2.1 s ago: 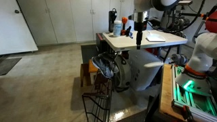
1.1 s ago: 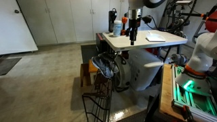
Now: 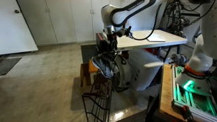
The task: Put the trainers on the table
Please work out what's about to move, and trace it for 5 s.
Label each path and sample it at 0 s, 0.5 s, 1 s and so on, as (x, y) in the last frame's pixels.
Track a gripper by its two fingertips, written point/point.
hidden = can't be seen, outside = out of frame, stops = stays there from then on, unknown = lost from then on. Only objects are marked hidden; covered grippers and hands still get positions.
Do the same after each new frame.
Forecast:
gripper: (116, 50)/(113, 54) (114, 53)/(111, 58) (111, 56)/(108, 61) (110, 56)/(108, 61) (109, 56)/(107, 61) (110, 55)/(108, 60) (109, 56)/(107, 61) (109, 56)/(107, 61) (108, 57)/(106, 61) stops

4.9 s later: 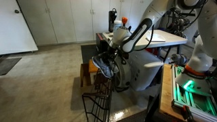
grey trainer with white sole: (103, 67) (103, 67) (102, 67) (102, 66) (104, 66) (107, 64) (111, 59) (116, 56) (122, 51) (127, 44) (128, 44)
grey trainer with white sole: (110, 63) (110, 63) (109, 63) (109, 63) (111, 62) (115, 60) (120, 57) (125, 54) (130, 48) (134, 39) (134, 39)
gripper: (108, 57)/(105, 62) (108, 57)/(105, 62) (106, 60)/(104, 63) (105, 61)/(104, 62) (107, 61)/(106, 62) (111, 59)/(111, 60) (114, 54)/(114, 54) (115, 54)/(115, 54) (125, 45)/(125, 46) (128, 40)/(128, 40) (129, 40)/(129, 41)

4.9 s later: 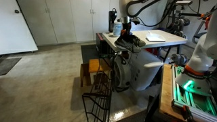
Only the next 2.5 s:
grey trainer with white sole: (127, 45) (128, 42) (129, 39) (127, 40) stops
grey trainer with white sole: (134, 40) (133, 37) (131, 33) (129, 34) (127, 37) (127, 37)
gripper: (129, 40)/(129, 41) (130, 36)/(130, 37) (128, 34)/(129, 35) (127, 36)/(127, 36) (125, 35)/(126, 37) (123, 29)/(125, 33)

